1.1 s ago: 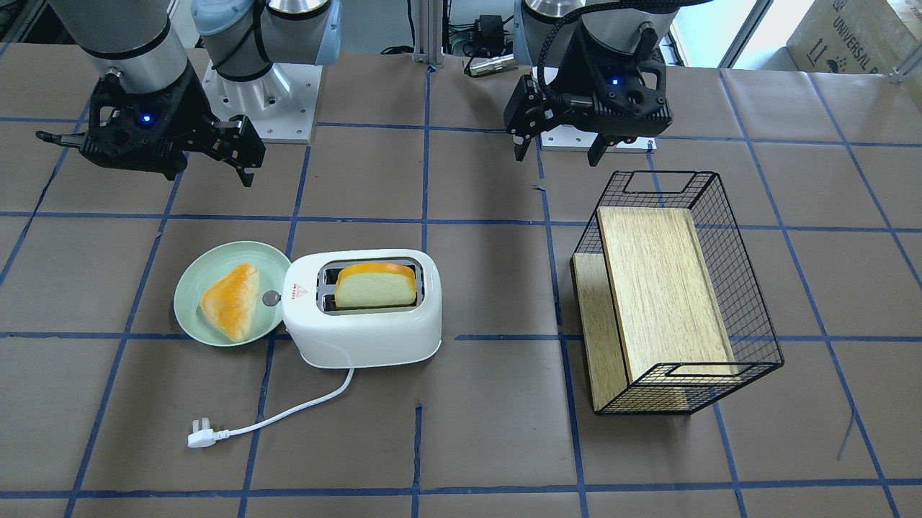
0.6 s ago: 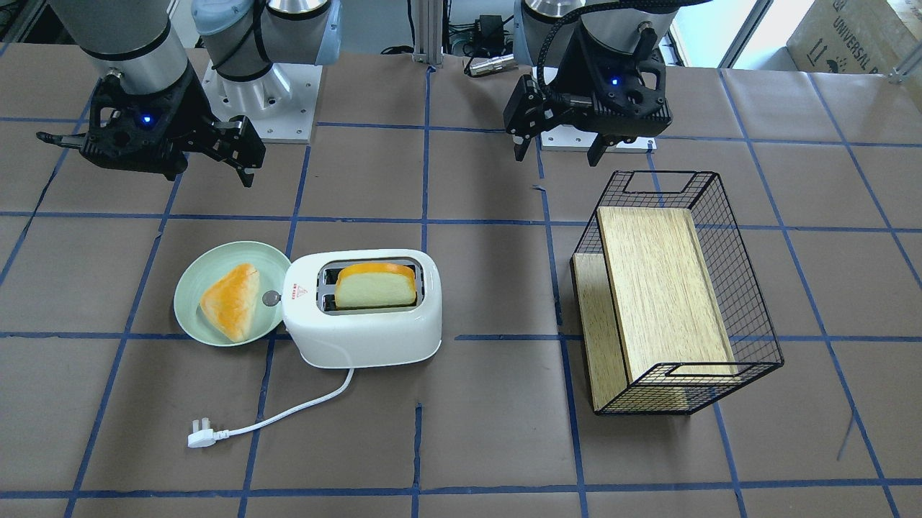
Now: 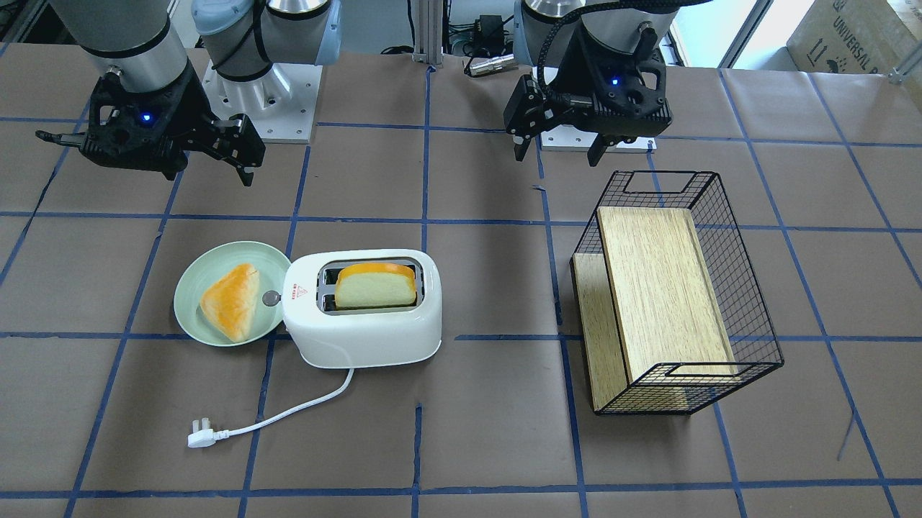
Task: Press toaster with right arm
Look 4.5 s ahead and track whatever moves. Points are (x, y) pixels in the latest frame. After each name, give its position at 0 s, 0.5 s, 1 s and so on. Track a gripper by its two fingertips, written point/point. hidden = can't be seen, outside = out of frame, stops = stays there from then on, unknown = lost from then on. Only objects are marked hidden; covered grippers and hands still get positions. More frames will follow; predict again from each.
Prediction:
grey toaster lever: (271, 298) (271, 298) (271, 298) (271, 298) (271, 299) (271, 299) (272, 307) (273, 318) (273, 322) (271, 296)
left gripper: (248, 184)/(248, 184) (238, 222)/(239, 222) (228, 260)/(230, 259) (224, 291)/(227, 290) (243, 294)/(246, 293) (262, 297)/(265, 297) (268, 305)/(271, 305) (269, 316)/(272, 315) (266, 320)/(269, 318) (251, 292)/(255, 291)

